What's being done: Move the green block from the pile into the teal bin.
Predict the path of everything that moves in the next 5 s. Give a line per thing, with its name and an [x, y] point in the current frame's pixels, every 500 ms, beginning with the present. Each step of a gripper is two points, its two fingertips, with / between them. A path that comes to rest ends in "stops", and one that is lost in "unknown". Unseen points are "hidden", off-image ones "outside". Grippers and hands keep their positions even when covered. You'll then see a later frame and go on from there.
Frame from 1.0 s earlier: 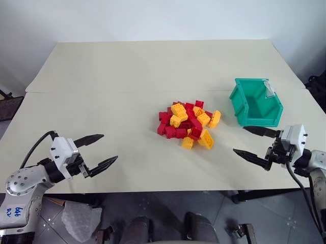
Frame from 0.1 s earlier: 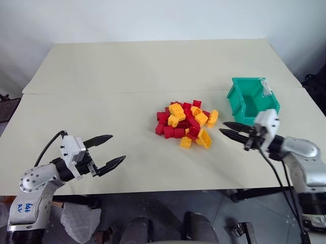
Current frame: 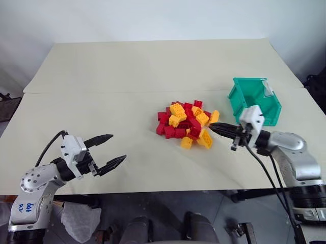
pile of red and yellow blocks: [187, 123] [186, 124] [185, 125] [180, 125] [179, 125] [177, 126] [178, 126] [176, 126] stops
right gripper: [209, 124]/[208, 127] [196, 121]/[195, 124] [187, 115]/[186, 117] [172, 112]/[171, 113] [160, 128]/[159, 130] [161, 110]/[160, 114] [158, 105]/[155, 117] [158, 106]/[155, 118] [156, 108]/[154, 119] [156, 110]/[154, 118] [156, 106]/[152, 121]

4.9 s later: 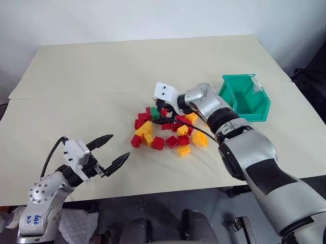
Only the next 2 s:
green block: [155, 113] [155, 114] [189, 98] [223, 82] [248, 99]
pile of red and yellow blocks: [174, 126] [174, 126] [177, 126] stops
left gripper: [114, 135]/[130, 152] [114, 133]/[130, 150] [127, 125]/[143, 145] [141, 117]/[156, 140] [148, 116]/[161, 139]
right gripper: [156, 106]/[152, 121] [155, 108]/[151, 123] [192, 92]/[186, 105] [229, 76]/[222, 86] [265, 88]/[250, 95]

